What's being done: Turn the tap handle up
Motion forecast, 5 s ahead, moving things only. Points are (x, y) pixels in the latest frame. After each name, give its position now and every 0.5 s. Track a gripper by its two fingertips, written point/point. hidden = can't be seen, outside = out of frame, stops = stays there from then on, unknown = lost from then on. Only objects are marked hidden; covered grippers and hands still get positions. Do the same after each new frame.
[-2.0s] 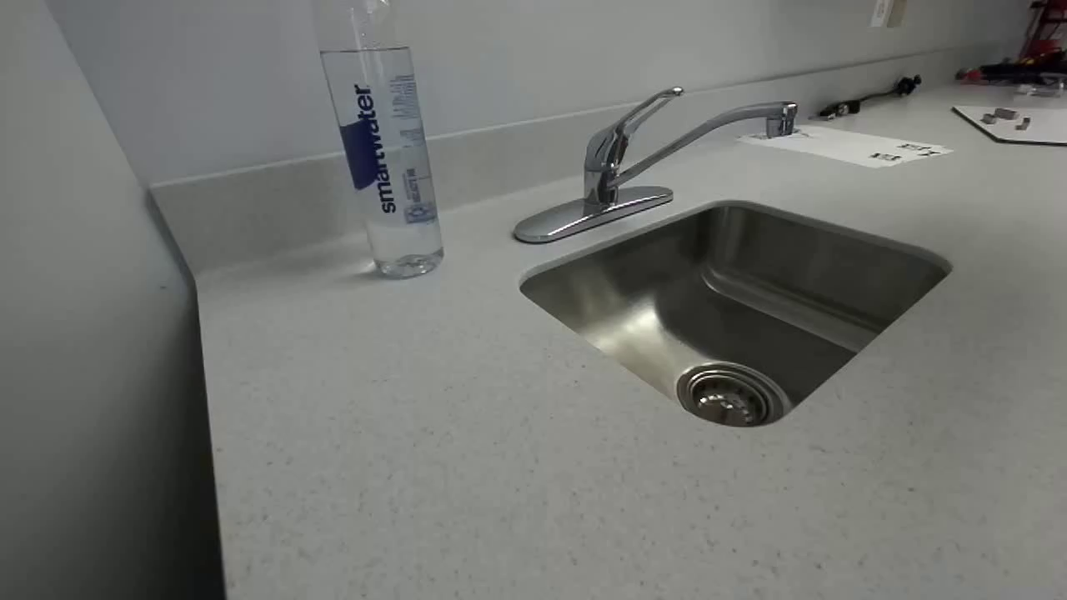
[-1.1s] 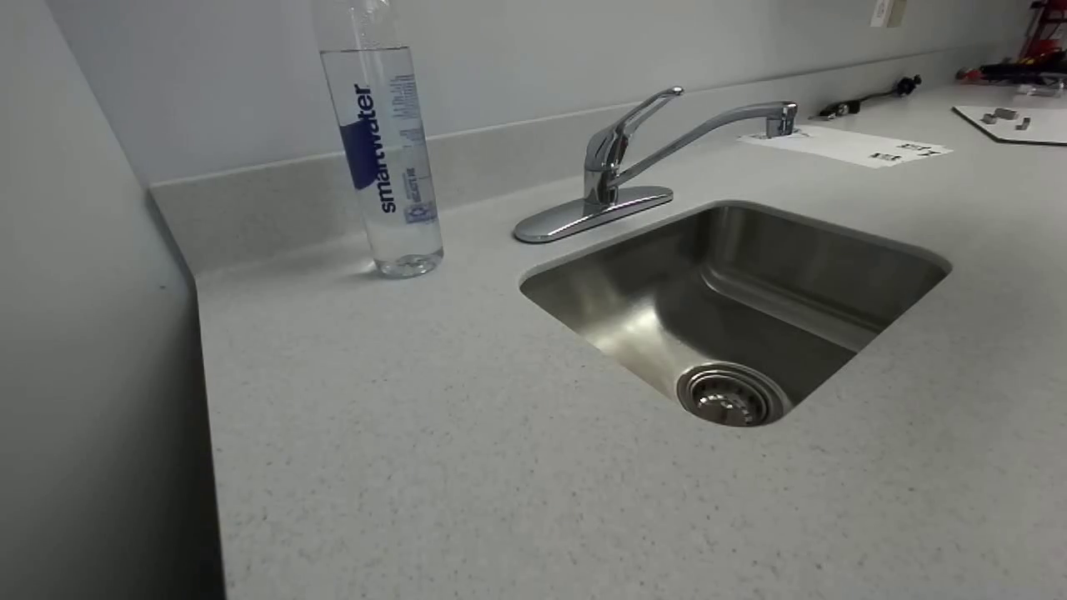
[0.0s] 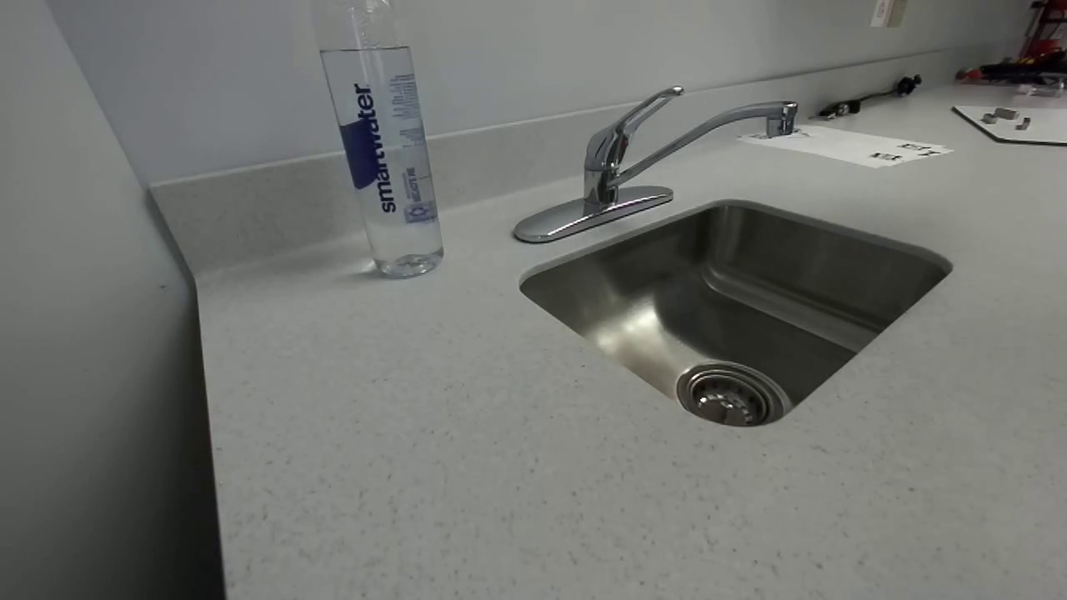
black robot gripper: outside (1020, 6)/(1042, 4) (965, 17)/(995, 17) (941, 28)/(963, 27) (917, 39)/(932, 38) (869, 57)/(881, 53) (784, 81)/(803, 73) (740, 89)/(764, 81) (712, 90)/(738, 82) (685, 72)/(717, 66) (657, 55)/(695, 50)

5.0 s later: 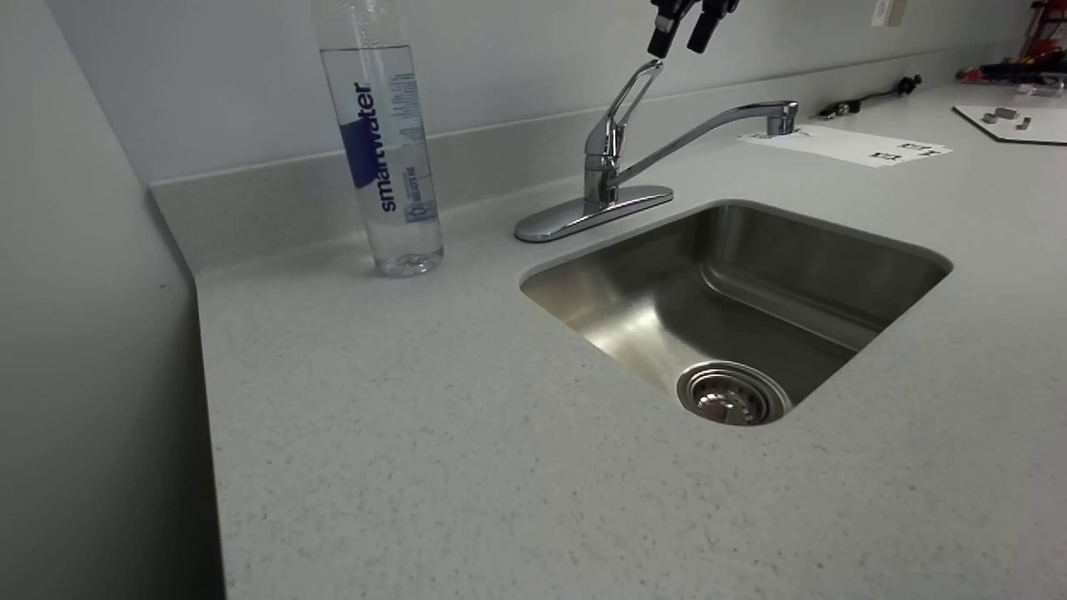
black robot gripper: (657, 55)/(695, 50) (635, 48)/(678, 44) (627, 40)/(673, 37) (643, 26)/(689, 25) (682, 6)/(726, 5) outside outside outside outside outside outside

